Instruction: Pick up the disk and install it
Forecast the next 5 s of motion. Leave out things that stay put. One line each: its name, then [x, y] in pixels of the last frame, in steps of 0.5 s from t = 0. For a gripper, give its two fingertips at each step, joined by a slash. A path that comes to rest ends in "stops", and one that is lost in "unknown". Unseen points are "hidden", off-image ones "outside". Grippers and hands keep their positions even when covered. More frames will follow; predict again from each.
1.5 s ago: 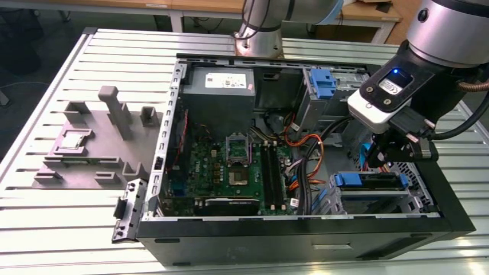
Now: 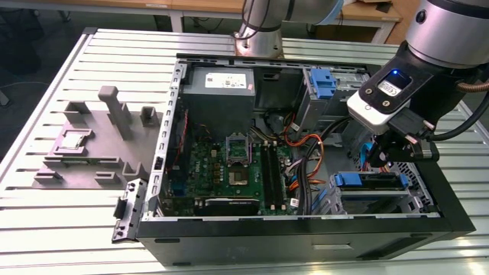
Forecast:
black robot gripper: [369, 158]/[374, 166] [370, 159]/[375, 167] [370, 160]/[375, 168] [371, 161]/[376, 170] [372, 162]/[377, 171] [372, 164]/[377, 173] [371, 166]/[377, 176] [370, 168]/[376, 178] [370, 170]/[376, 181] [369, 171]/[375, 182] [366, 172]/[373, 182]

